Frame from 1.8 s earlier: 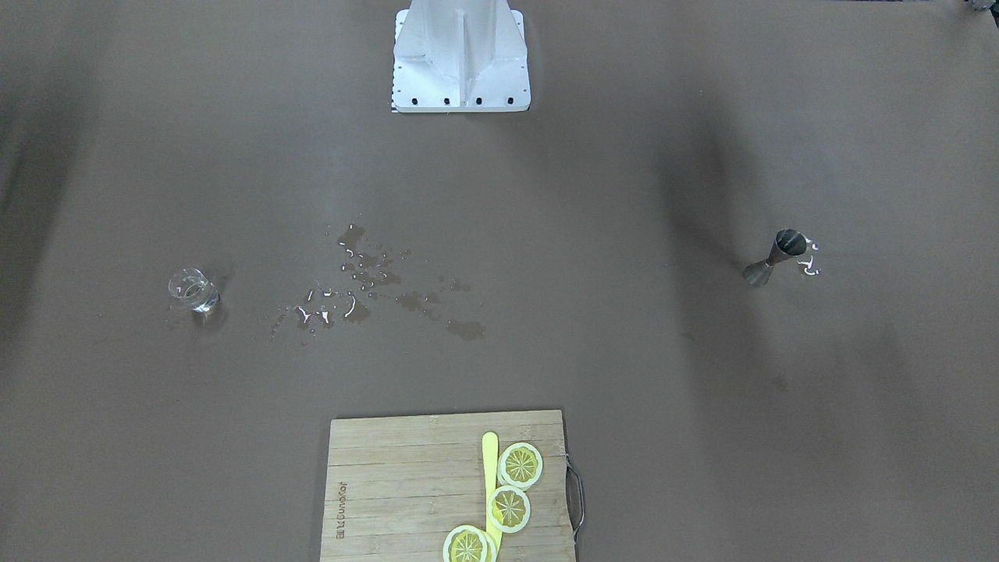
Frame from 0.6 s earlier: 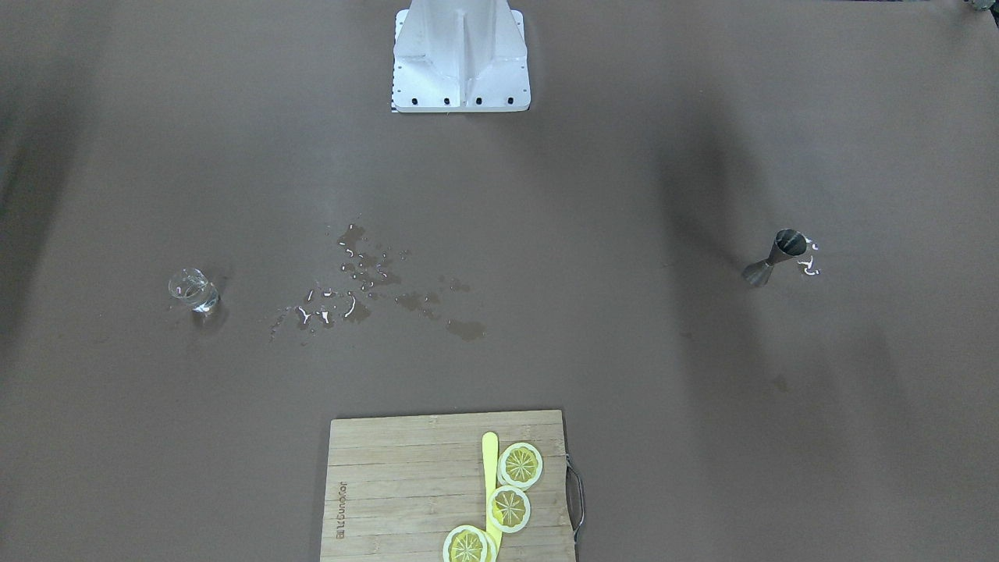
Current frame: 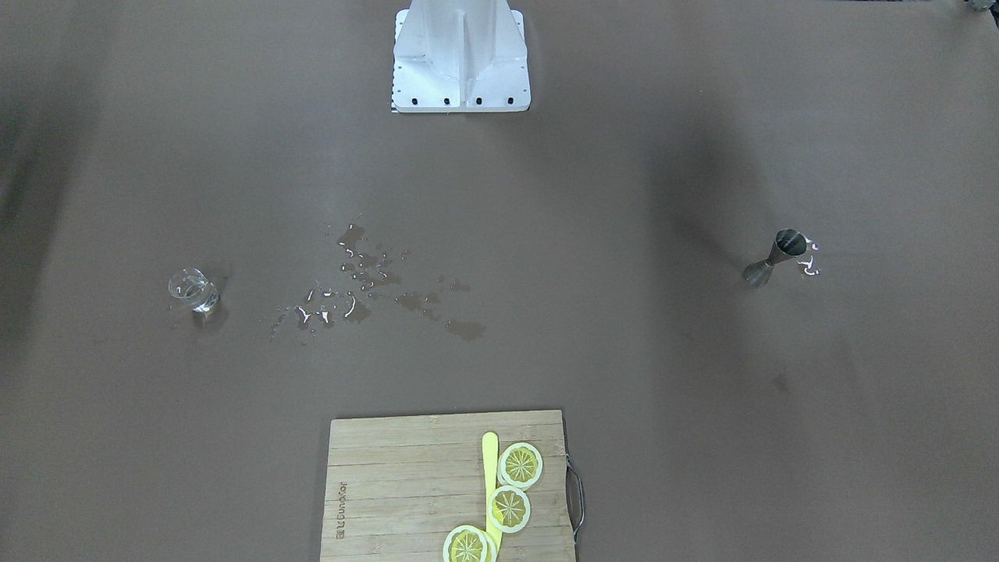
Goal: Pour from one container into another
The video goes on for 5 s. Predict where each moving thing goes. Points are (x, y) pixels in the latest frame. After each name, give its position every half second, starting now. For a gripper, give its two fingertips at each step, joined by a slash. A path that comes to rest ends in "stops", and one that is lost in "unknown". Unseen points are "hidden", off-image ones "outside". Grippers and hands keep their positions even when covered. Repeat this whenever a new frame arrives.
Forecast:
robot's left gripper: outside outside/(952, 172) (970, 159)/(922, 169) (948, 152)/(902, 161) (899, 135)/(852, 146) (841, 113)/(794, 125) (808, 111)/(765, 120) (777, 128)/(732, 137) (799, 157)/(751, 167) (793, 188)/(745, 193) (807, 205)/(757, 213)
robot's right gripper: outside outside outside outside outside outside (8, 226)/outside (26, 205)/outside (38, 203)/(4, 260) (62, 217)/(31, 273) (104, 231)/(73, 283)

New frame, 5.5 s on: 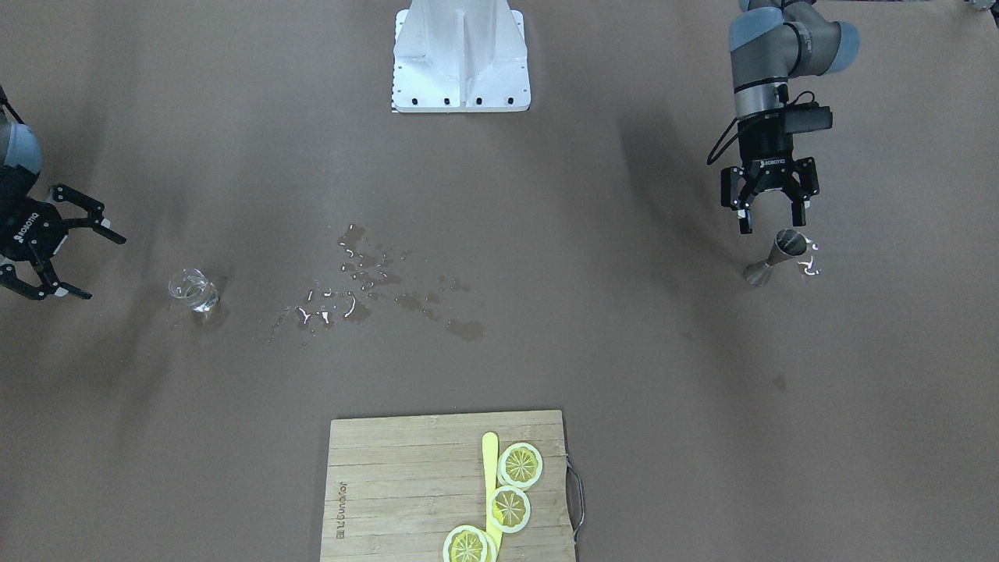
steel double-cone jigger: (776, 258) (776, 258) (776, 258) (776, 258) (788, 254) (806, 249) (811, 249) (754, 272) (674, 274) (607, 268) (558, 253)
robot's left gripper: (798, 228)/(748, 235) (811, 238)/(761, 248) (794, 252)/(746, 261) (794, 258)/(750, 266) (794, 261)/(755, 267) (786, 266)/(775, 268) (830, 260)/(816, 261) (754, 287)/(740, 284) (658, 288)/(645, 281) (613, 292)/(602, 285) (571, 277)/(561, 268)
robot's right gripper: (123, 244)/(90, 294) (138, 254)/(105, 305) (151, 262)/(119, 313) (175, 262)/(146, 311) (178, 257)/(151, 305) (177, 257)/(151, 305) (187, 263)/(161, 311) (196, 264)/(171, 312) (199, 266)/(175, 313) (206, 272)/(182, 318) (208, 275)/(186, 319)

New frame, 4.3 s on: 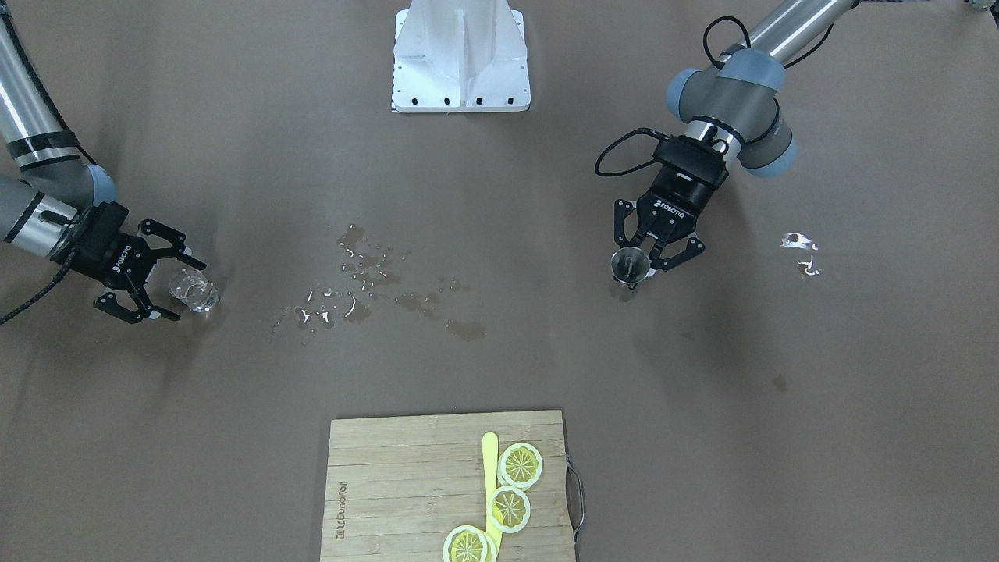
small clear glass cup: (194, 290) (194, 290) (194, 290) (194, 290) (194, 290) (194, 289) (195, 286) (187, 290) (182, 292) (177, 293) (173, 290)
steel double-cone jigger: (627, 275) (578, 259) (531, 245) (508, 235) (484, 226) (473, 220) (470, 216) (479, 218) (484, 210) (486, 199) (479, 190)
robot's left gripper: (630, 290)/(618, 283) (588, 284)/(577, 276) (528, 259)/(519, 250) (488, 244)/(479, 235) (476, 239)/(468, 229) (474, 238)/(466, 228) (469, 232)/(462, 223) (476, 232)/(469, 223) (486, 228)/(479, 219) (483, 213)/(477, 203) (471, 202)/(464, 192)
robot's right gripper: (203, 270)/(179, 316) (207, 274)/(184, 319) (210, 277)/(189, 317) (211, 283)/(196, 312) (211, 284)/(198, 310) (212, 284)/(199, 310) (213, 281)/(200, 308) (209, 283)/(195, 310) (197, 286)/(182, 313) stops

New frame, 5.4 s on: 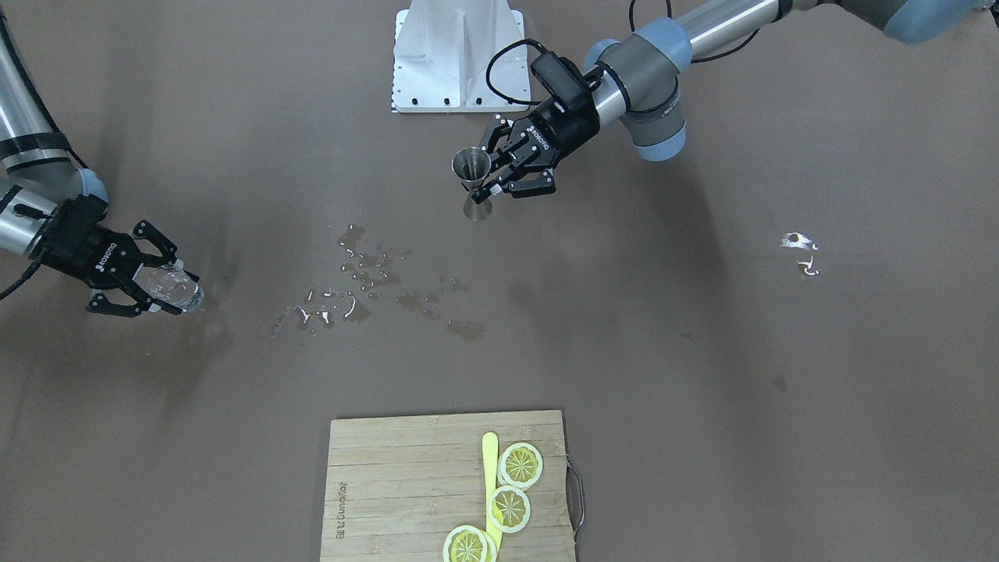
small clear glass cup: (170, 287) (168, 287) (165, 287) (173, 286) (192, 284) (213, 277) (242, 258) (270, 233) (295, 214) (319, 194) (337, 180)
steel double-cone jigger: (473, 183) (471, 186) (469, 190) (454, 194) (427, 197) (403, 201) stops
robot's left gripper: (472, 200)/(465, 190) (472, 209)/(465, 200) (467, 205)/(461, 196) (466, 214)/(460, 205) (446, 218)/(439, 209) (398, 220)/(392, 210) stops
robot's right gripper: (196, 283)/(181, 310) (185, 282)/(170, 310) (184, 281)/(170, 310) (191, 285)/(178, 313) (206, 287)/(192, 316) (233, 274)/(220, 304) (262, 255)/(251, 286) (286, 232)/(276, 263) (298, 225)/(290, 254) (326, 205)/(322, 233) (342, 185)/(340, 212)

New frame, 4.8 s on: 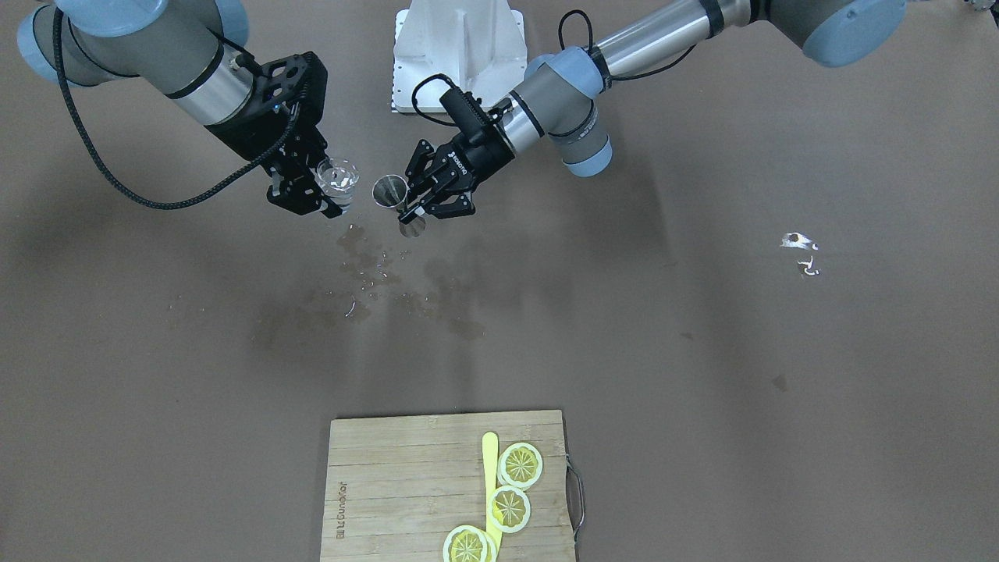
small clear glass cup: (336, 181) (340, 177) (344, 173) (345, 174) (345, 178) (348, 177) (352, 175) (356, 173) stops

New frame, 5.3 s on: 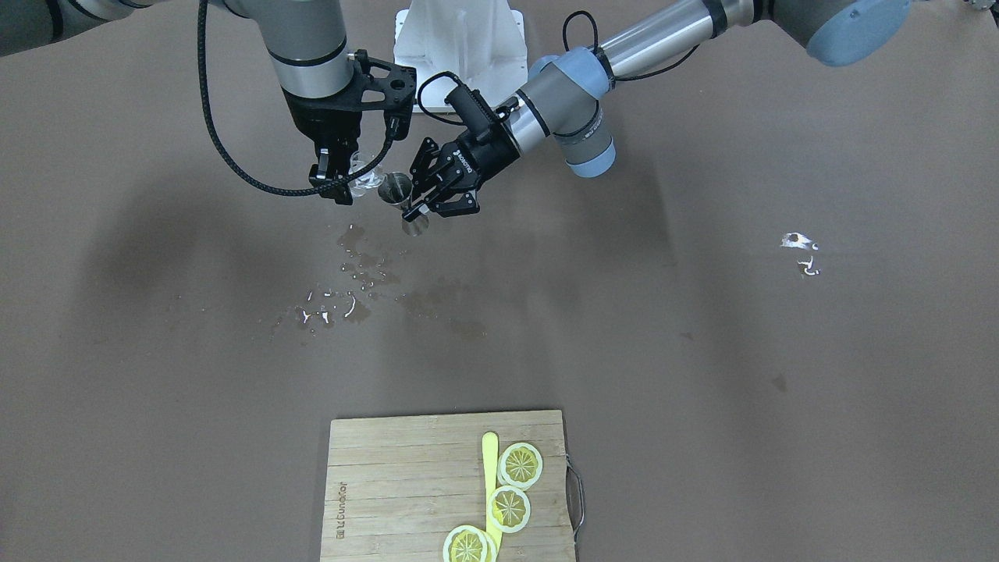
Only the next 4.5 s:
small clear glass cup: (364, 176) (367, 173) (370, 170) (356, 164) (325, 154) (297, 172) (270, 195) (245, 219) (220, 243) (198, 264)
steel double-cone jigger: (403, 203) (403, 203) (403, 203) (403, 203) (404, 204) (425, 212) (456, 225) (516, 252) (576, 279) (627, 303)
robot's left gripper: (403, 219)/(397, 209) (403, 219)/(397, 209) (403, 219)/(397, 210) (403, 219)/(397, 210) (404, 221)/(398, 211) (415, 225)/(409, 216) (451, 247)/(443, 237) (499, 281)/(489, 272) (582, 315)/(570, 307) (634, 324)/(621, 316)
robot's right gripper: (352, 176)/(345, 204) (355, 178)/(348, 205) (360, 172)/(353, 200) (352, 165)/(345, 193) (322, 160)/(315, 188) (301, 171)/(293, 199) (273, 203)/(264, 233) (224, 248)/(213, 279) (224, 252)/(208, 285) (217, 260)/(200, 293)

